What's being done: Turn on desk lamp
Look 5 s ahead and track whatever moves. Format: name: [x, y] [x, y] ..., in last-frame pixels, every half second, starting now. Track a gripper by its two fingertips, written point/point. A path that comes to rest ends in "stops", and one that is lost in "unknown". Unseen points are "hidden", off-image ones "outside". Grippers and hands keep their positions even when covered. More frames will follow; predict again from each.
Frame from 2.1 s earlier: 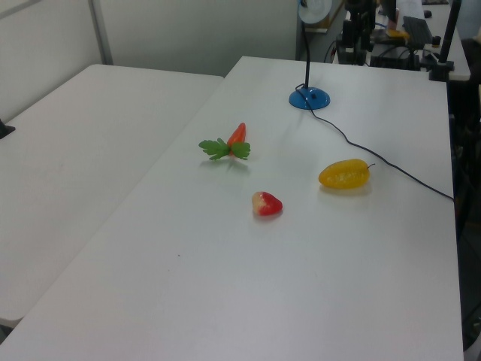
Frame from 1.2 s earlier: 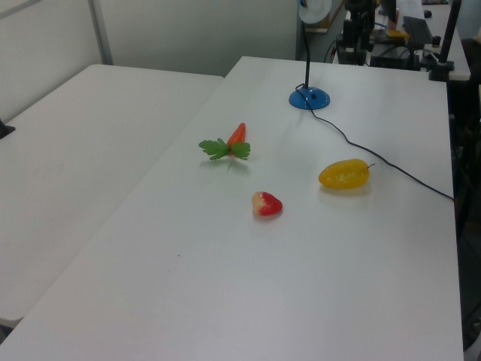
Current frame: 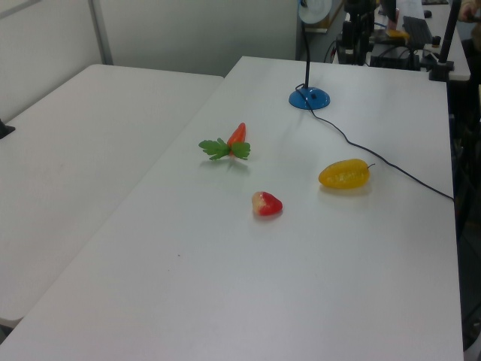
gripper: [363, 53]/[350, 63] [352, 56]/[339, 66] [346, 56]/[332, 63] [337, 59]/[326, 65] [312, 69]/[312, 70] [316, 59]/[316, 59] [323, 56]/[323, 57] [312, 76]/[312, 76] [312, 79]/[312, 79] [313, 91]/[313, 91] [313, 91]/[312, 91]

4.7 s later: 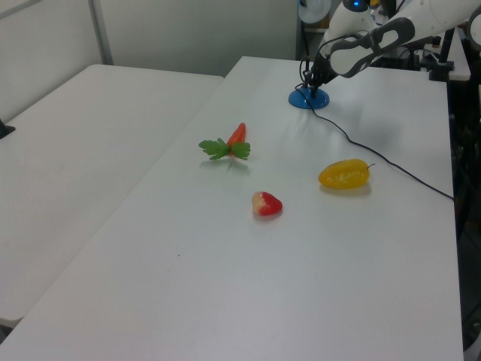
gripper: [313, 91]/[313, 91] [312, 89]/[312, 89] [312, 88]/[312, 88] [313, 90]/[313, 90] [313, 91]/[312, 91] [311, 93]/[311, 93] [312, 93]/[312, 93] [313, 93]/[312, 93] [314, 82]/[314, 82] [321, 81]/[321, 82] [322, 81]/[318, 84]

